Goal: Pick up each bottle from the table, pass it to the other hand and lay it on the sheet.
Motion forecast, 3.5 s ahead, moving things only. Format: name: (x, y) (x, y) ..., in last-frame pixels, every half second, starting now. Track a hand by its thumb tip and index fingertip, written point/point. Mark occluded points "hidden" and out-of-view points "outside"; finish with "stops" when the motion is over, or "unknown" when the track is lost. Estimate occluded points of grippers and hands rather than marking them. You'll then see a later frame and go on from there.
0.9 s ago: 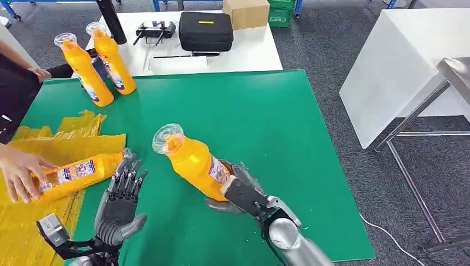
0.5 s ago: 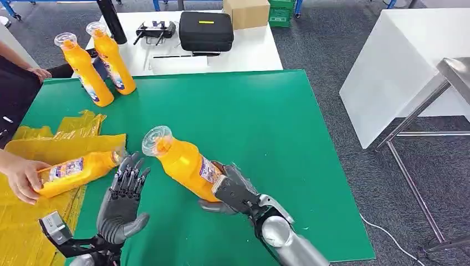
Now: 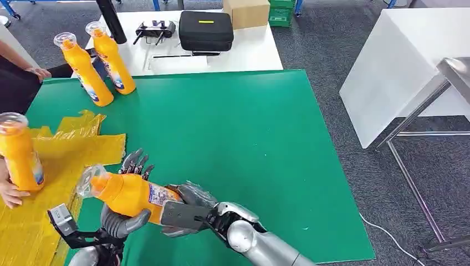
orange juice bottle: (133, 196) (123, 204) (123, 205) (127, 204) (69, 186) (47, 194) (47, 198) (53, 184)
orange juice bottle: (21, 156) (21, 128) (57, 87) (62, 84) stops
left robot hand: (148, 212)/(153, 166) (144, 222)/(155, 176) (144, 224)/(153, 189) (151, 221)/(155, 187) (100, 190)/(53, 170) (73, 206)/(60, 173) (75, 205)/(65, 175) (79, 197)/(69, 161)
right robot hand: (163, 231)/(166, 187) (158, 236)/(156, 190) (156, 237)/(156, 191) (162, 238)/(159, 190) (200, 233)/(209, 168) (214, 229)/(227, 162) (214, 223)/(225, 157) (213, 223)/(224, 158)
person's right hand: (7, 176)/(29, 194) (33, 144)/(50, 159) (62, 104)/(78, 115) (65, 102)/(78, 112) (35, 71)/(46, 82) (57, 50)/(69, 54) (63, 61)/(74, 65) (66, 62)/(77, 66)
person's left hand: (41, 82)/(51, 77) (40, 82)/(49, 77) (31, 75)/(40, 74) (33, 74)/(43, 73) (32, 74)/(43, 73) (34, 74)/(44, 74) (36, 74)/(46, 74) (39, 75)/(49, 75)

